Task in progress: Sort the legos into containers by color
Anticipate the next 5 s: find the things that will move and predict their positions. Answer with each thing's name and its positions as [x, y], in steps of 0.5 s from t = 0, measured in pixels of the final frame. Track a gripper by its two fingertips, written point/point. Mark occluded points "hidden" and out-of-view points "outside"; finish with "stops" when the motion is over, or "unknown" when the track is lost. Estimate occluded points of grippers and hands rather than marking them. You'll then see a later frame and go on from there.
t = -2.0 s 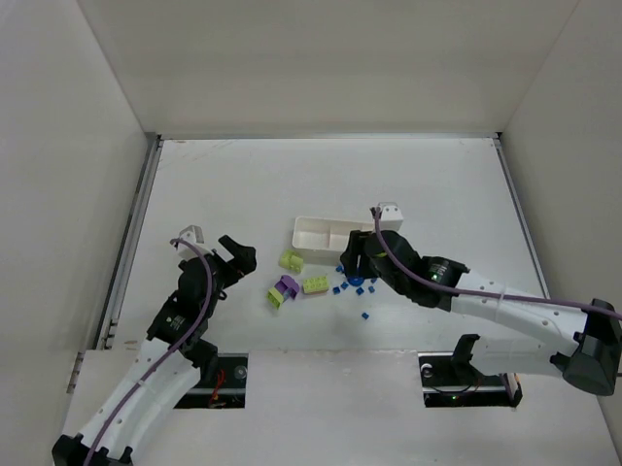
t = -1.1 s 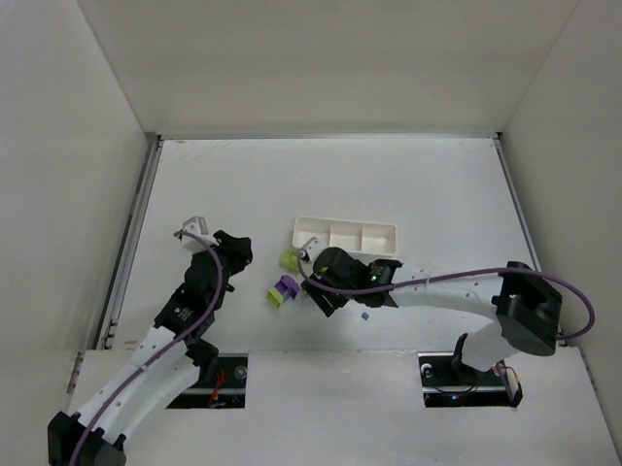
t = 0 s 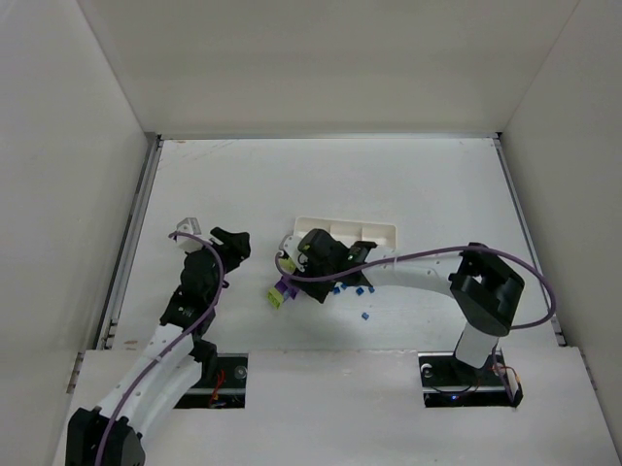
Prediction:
long lime green brick: hidden hidden [314, 278] [313, 278] [312, 280] [311, 278] [312, 277] [313, 278] [316, 278] [325, 270] [343, 238]
lime green brick: hidden hidden [308, 277] [307, 278] [305, 281] [303, 278] [303, 278] [303, 279] [303, 279] [299, 276] [292, 259]
rounded purple brick with orange print: hidden hidden [313, 284] [312, 285] [310, 287] [306, 284] [305, 285] [305, 286] [305, 286] [302, 283] [295, 265]
robot's left gripper: [229, 242]/[245, 233] [228, 242]/[243, 233] [252, 247]/[270, 238] [292, 279]/[306, 267] [301, 282]/[312, 273] [302, 277]/[309, 270] [295, 272]/[302, 265] [297, 280]/[305, 273] [297, 280]/[305, 273] [293, 276]/[302, 269] [283, 264]/[291, 257]
robot's right gripper: [310, 294]/[319, 277] [312, 291]/[317, 283] [314, 282]/[319, 272] [311, 283]/[317, 273] [308, 284]/[313, 275] [306, 285]/[312, 273] [308, 289]/[318, 272] [308, 285]/[314, 276] [308, 285]/[313, 277] [318, 272]/[323, 265] [336, 230]/[344, 225]

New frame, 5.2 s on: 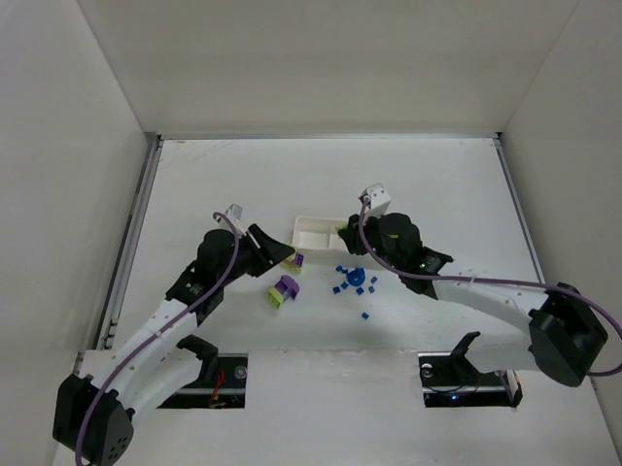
lime green brick: [290, 254] [296, 252] [301, 253] [306, 257] [311, 255] [311, 255] [311, 254] [310, 253] [313, 244] [315, 221] [314, 222]
rounded purple brick with orange print: [294, 260] [300, 258] [305, 259] [308, 262] hidden hidden hidden hidden [313, 255] [311, 232] [309, 233]
robot's left gripper: [283, 255]/[292, 249] [290, 253]/[300, 248] [295, 254]/[304, 247] [302, 259]/[310, 252] [308, 265]/[315, 257] [307, 264]/[314, 256] [304, 262]/[311, 254] [302, 261]/[311, 252] [279, 243]/[289, 234] [300, 255]/[316, 252] [300, 244]/[316, 241]
robot's right gripper: [340, 230]/[348, 226] [337, 234]/[355, 228] [309, 255]/[324, 239] [302, 269]/[315, 252] [302, 265]/[312, 252] [302, 265]/[312, 252] [304, 262]/[311, 254] [305, 261]/[311, 254] [313, 247]/[321, 241] [312, 223]/[321, 222] [310, 224]/[318, 225]

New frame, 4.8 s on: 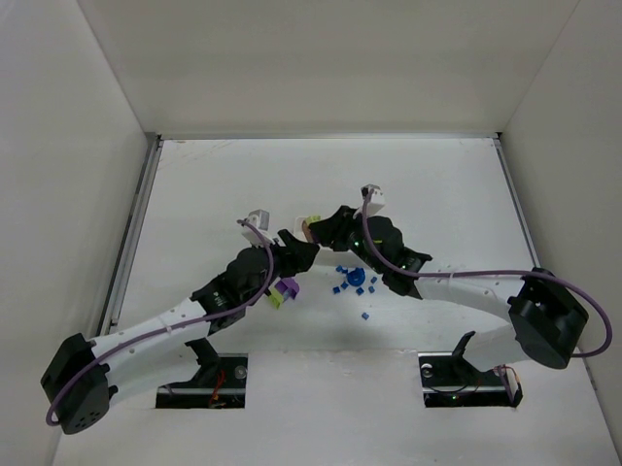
lime green brick: [314, 221] [313, 224] [314, 225] hidden hidden [355, 247] [355, 247] hidden hidden hidden hidden
rounded purple brick with orange print: [310, 232] [308, 233] [306, 234] [301, 234] [296, 234] [306, 231] [310, 226] hidden hidden [380, 243] [380, 243]
robot's left gripper: [300, 247]/[317, 245] [301, 241]/[314, 239] [306, 241]/[314, 240] [286, 236]/[294, 235] [290, 242]/[298, 241] [303, 244]/[311, 243] [306, 237]/[314, 236] [346, 236]/[354, 236] [372, 239]/[380, 240] [364, 238]/[377, 239] [284, 245]/[298, 243]
robot's right gripper: [311, 224]/[319, 225] [309, 227]/[316, 229] [311, 230]/[318, 232] [342, 220]/[348, 222] [342, 235]/[355, 236] [363, 218]/[367, 219] [373, 231]/[379, 232] [393, 221]/[406, 225] [404, 218]/[417, 224] [402, 221]/[411, 224] [333, 250]/[343, 247]

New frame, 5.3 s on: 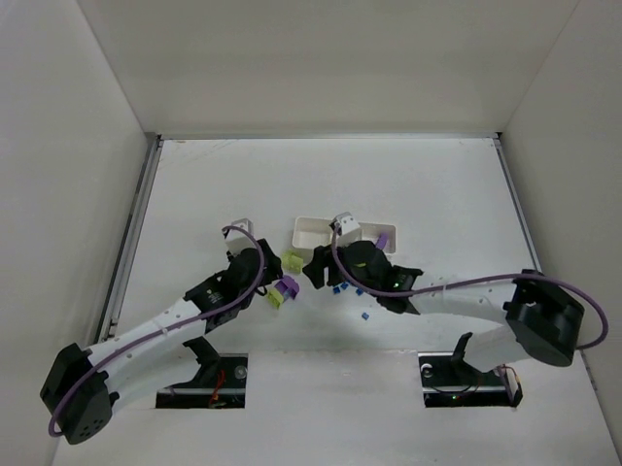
small lime green brick: [296, 264] [296, 264] hidden hidden [340, 231] hidden [345, 242] [345, 242] [345, 242] [345, 242] hidden
small lime green brick: [287, 258] [287, 258] [287, 258] [288, 258] hidden hidden hidden hidden hidden [350, 235] [352, 235]
robot's left gripper: [264, 262]/[278, 258] [257, 266]/[270, 261] [259, 267]/[273, 262] [260, 265]/[279, 260] [273, 258]/[293, 255] [276, 256]/[295, 254] [280, 257]/[300, 256] [284, 258]/[295, 259] [290, 229]/[301, 229] [333, 232]/[343, 233] [332, 230]/[349, 232]
robot's right gripper: [304, 267]/[322, 259] [287, 262]/[308, 258] [291, 259]/[307, 257] [304, 254]/[309, 253] [334, 221]/[340, 221] [335, 224]/[351, 225] [342, 212]/[359, 213] [345, 226]/[362, 225] [360, 221]/[370, 222] [386, 217]/[391, 219] [382, 215]/[395, 219]

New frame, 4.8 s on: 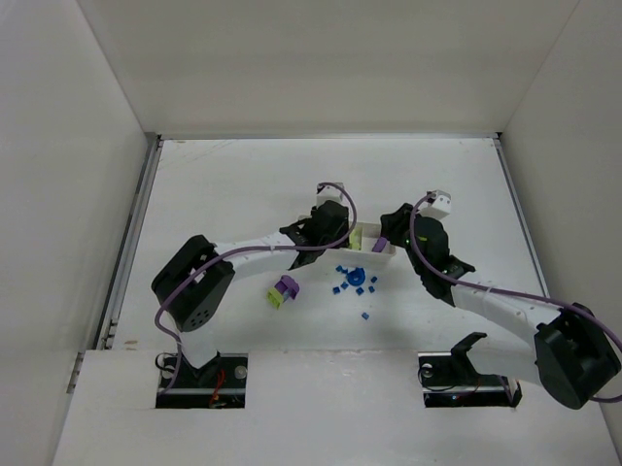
wide rounded purple brick: [290, 285] [290, 285] [290, 285] [290, 285] [287, 281] [286, 279] [286, 279] [284, 275] hidden [297, 255] [296, 253]
joined purple and lime green bricks: [278, 294] [278, 294] [278, 294] [278, 294] [276, 290] [275, 286] [275, 286] [275, 282] [274, 268] [291, 252] [303, 244]
robot's left gripper: [335, 232]/[347, 233] [314, 223]/[329, 223] [249, 257]/[261, 253] [238, 267]/[251, 259] [232, 271]/[244, 261] [232, 273]/[243, 262] [226, 269]/[236, 258] [215, 258]/[222, 245] [228, 261]/[238, 247] [254, 252]/[266, 241] [272, 265]/[284, 256]
robot's right gripper: [383, 215]/[394, 219] [380, 219]/[385, 220] [303, 277]/[318, 267] [269, 318]/[281, 296] [272, 307]/[282, 287] [266, 301]/[276, 282] [265, 305]/[273, 286] [266, 288]/[271, 279] [266, 278]/[273, 268] [289, 248]/[299, 243] [304, 238]/[311, 239]

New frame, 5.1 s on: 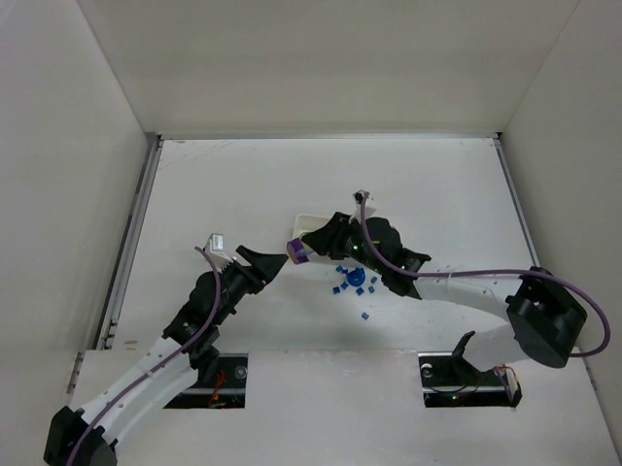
wide rounded purple brick: [295, 252] [294, 246] [296, 248] [300, 246] [303, 243] [307, 244] [319, 251] [343, 245] [370, 239] [378, 239] [376, 242]
joined purple and lime green bricks: [303, 244] [304, 239] [306, 243] [311, 240] [317, 237] [329, 232] [354, 218] [375, 213] [395, 209] [397, 211] [382, 220]
robot's left gripper: [273, 264]/[285, 255] [285, 265]/[299, 260] [292, 258]/[302, 256] [296, 257]/[303, 256] [296, 251]/[300, 251] [295, 250]/[299, 250] [304, 248]/[307, 247] [333, 231]/[335, 231] [368, 229]/[370, 229] [366, 229]/[373, 230] [342, 218]/[363, 218]
robot's right gripper: [303, 237]/[311, 238] [306, 231]/[312, 234] [308, 236]/[314, 239] [312, 234]/[317, 237] [322, 229]/[327, 232] [336, 223]/[340, 226] [362, 210]/[365, 214] [391, 205]/[394, 209] [411, 200]/[414, 205] [410, 202]/[413, 206] [391, 213]/[395, 217]

